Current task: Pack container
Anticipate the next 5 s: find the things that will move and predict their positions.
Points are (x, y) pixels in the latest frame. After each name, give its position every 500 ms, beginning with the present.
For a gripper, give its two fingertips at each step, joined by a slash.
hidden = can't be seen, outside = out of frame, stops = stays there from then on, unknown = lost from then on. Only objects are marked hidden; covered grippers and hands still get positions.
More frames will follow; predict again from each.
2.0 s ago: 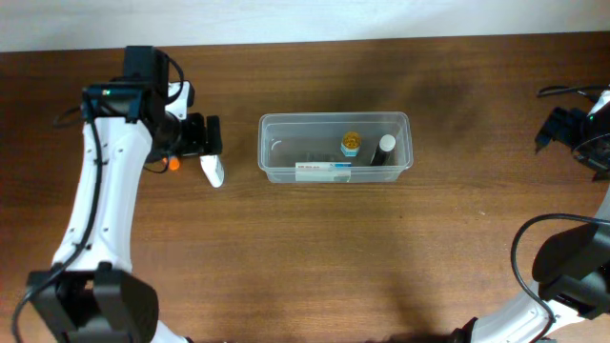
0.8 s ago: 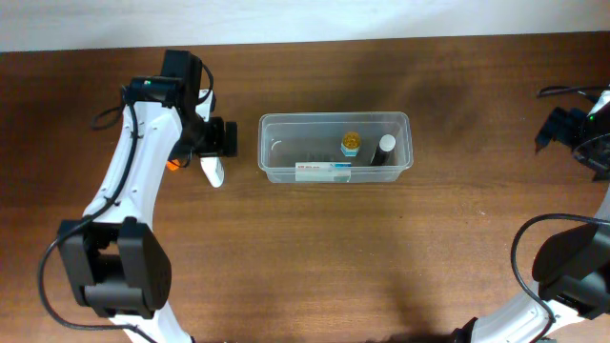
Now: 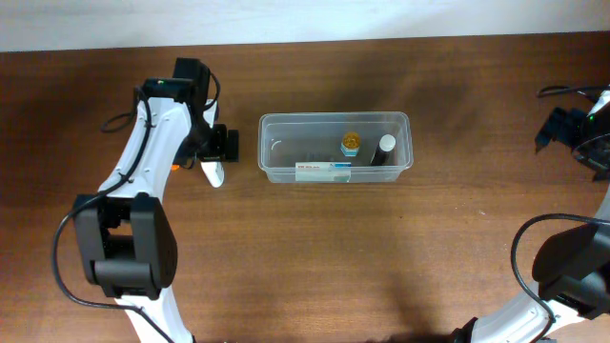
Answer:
white squeeze bottle: (210, 163) (210, 163) (210, 163) (210, 163) (210, 163) (210, 163) (210, 163) (210, 163) (210, 163) (211, 156) (215, 121)
robot's left gripper: (190, 163)/(234, 161) (191, 162)/(234, 159) (191, 162)/(234, 159) (195, 162)/(230, 160) (195, 163)/(230, 161) (195, 163)/(230, 161) (196, 163)/(229, 161) (198, 163)/(228, 161) (205, 164)/(220, 163) (206, 165)/(219, 164) (200, 135)/(213, 134)

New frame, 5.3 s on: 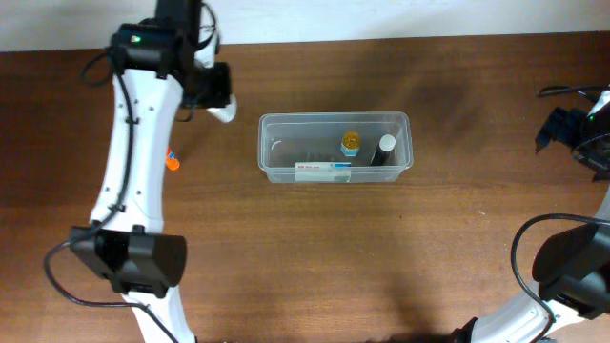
white squeeze bottle: (217, 100) (301, 101) (354, 109) (359, 137) (358, 144) (358, 151) (360, 154) stops
robot's left gripper: (212, 99)/(226, 99) (296, 99)/(310, 102) (346, 108)/(360, 112) (355, 133)/(367, 136) (354, 138)/(367, 141) (354, 150)/(366, 153) (352, 150)/(370, 153) (353, 149)/(370, 152) (343, 129)/(378, 136) (229, 84)/(280, 81) (146, 129)/(198, 116)

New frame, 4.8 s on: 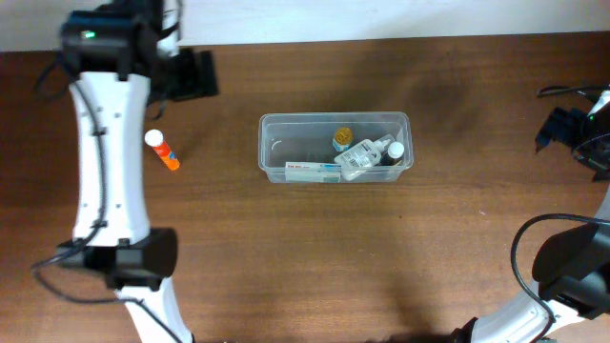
orange tube with white cap: (162, 150) (162, 150) (162, 150) (162, 150) (162, 150) (162, 150) (162, 150) (160, 152) (159, 128) (191, 119) (246, 122)
robot's left gripper: (164, 96)/(217, 86) (141, 149)/(189, 134) (122, 147)/(169, 131) (134, 153)/(178, 141) (137, 149)/(177, 139) (141, 152)/(180, 141) (149, 155)/(179, 147) (158, 155)/(171, 152) (155, 140)/(167, 136) (213, 90)/(227, 90) (291, 103)/(306, 107)

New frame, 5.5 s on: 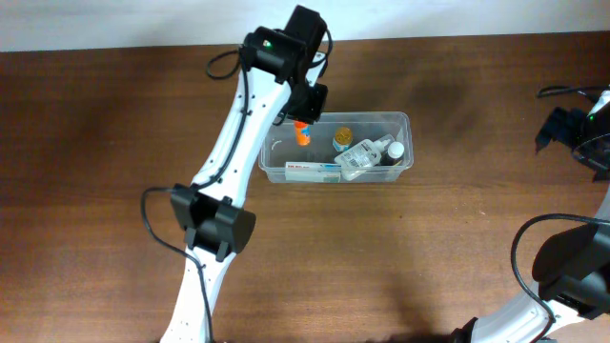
orange tube with white cap: (301, 124) (305, 131) (307, 137) (308, 136) (311, 134) stops
robot's left gripper: (301, 114)/(314, 117) (306, 114)/(319, 117) (306, 124)/(319, 127) (305, 122)/(322, 126) (307, 112)/(326, 117) (271, 79)/(318, 87) (212, 61)/(271, 69) (185, 192)/(244, 200) (186, 200)/(244, 207) (210, 185)/(259, 204) (193, 213)/(241, 230)

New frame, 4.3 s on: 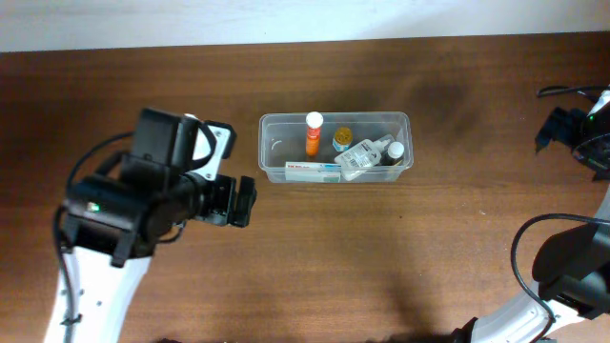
robot's left gripper: (200, 184)/(254, 195) (206, 203)/(252, 223) (185, 215)/(235, 231) (184, 207)/(236, 228) (190, 210)/(240, 231) (189, 214)/(237, 232) (167, 214)/(219, 223) stops
robot's right gripper: (538, 149)/(587, 175) (538, 149)/(587, 175) (538, 149)/(587, 175) (538, 149)/(587, 175) (538, 149)/(587, 175) (538, 149)/(587, 175) (538, 149)/(587, 175) (538, 149)/(587, 175) (538, 149)/(587, 175) (538, 149)/(587, 175) (559, 136)/outside

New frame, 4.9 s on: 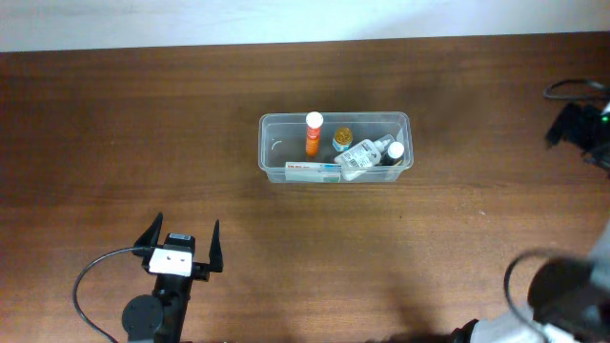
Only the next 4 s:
robot's right gripper: (551, 141)/(603, 169) (569, 110)/outside (490, 167)/(549, 176) (455, 191)/(508, 187) (458, 195)/(513, 190) (445, 198)/(496, 194) (435, 206)/(482, 204) stops

